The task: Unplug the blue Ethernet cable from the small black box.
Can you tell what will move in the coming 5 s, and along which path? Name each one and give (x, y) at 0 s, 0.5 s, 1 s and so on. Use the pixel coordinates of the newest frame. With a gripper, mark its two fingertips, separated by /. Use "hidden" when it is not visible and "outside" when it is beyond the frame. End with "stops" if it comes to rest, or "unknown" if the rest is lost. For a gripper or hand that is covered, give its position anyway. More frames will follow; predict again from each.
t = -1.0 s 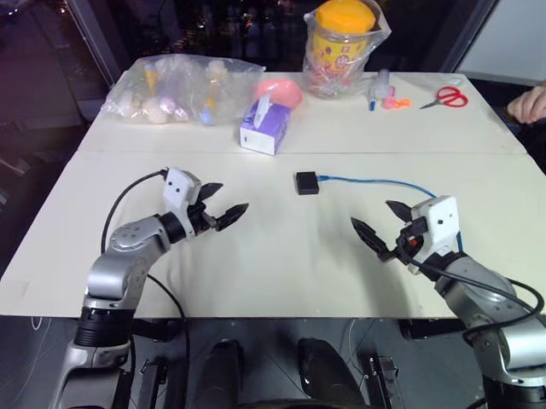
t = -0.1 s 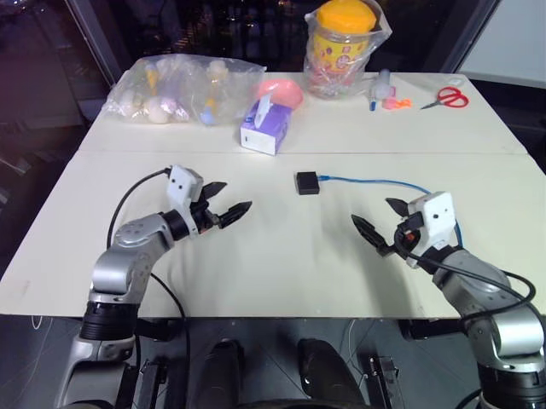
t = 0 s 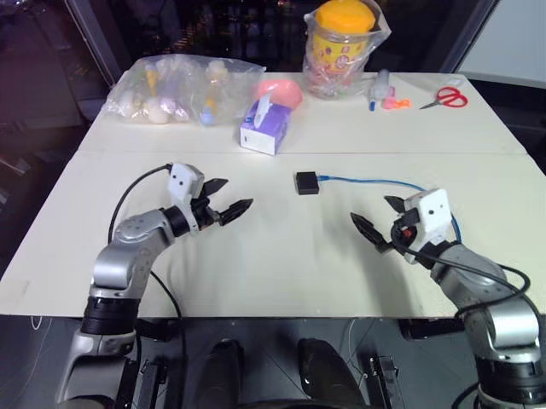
small black box: (307, 183) (301, 182) (293, 176) (293, 169) (289, 155) (287, 155) (288, 142) (303, 147) (307, 156) (295, 156) (286, 151)
blue Ethernet cable: (411, 186) (406, 184) (399, 194) (401, 181) (404, 176) (402, 177) (404, 173) (416, 161) (418, 165) (424, 169) (443, 178)
left gripper: (253, 199)/(229, 180) (254, 195)/(235, 170) (258, 205)/(237, 181) (259, 169)/(244, 158) (288, 156)/(282, 150) (289, 151)/(286, 153) (288, 135)/(285, 141) (305, 139)/(302, 144) (308, 147)/(305, 152) (297, 148)/(294, 153) (289, 143)/(285, 146)
right gripper: (350, 212)/(384, 197) (319, 185)/(338, 171) (311, 185)/(316, 179) (315, 165)/(316, 159) (312, 152)/(314, 146) (310, 153)/(311, 147) (328, 164)/(354, 161) (322, 148)/(336, 152) (325, 145)/(332, 149) (341, 141)/(345, 145) (366, 145)/(369, 147)

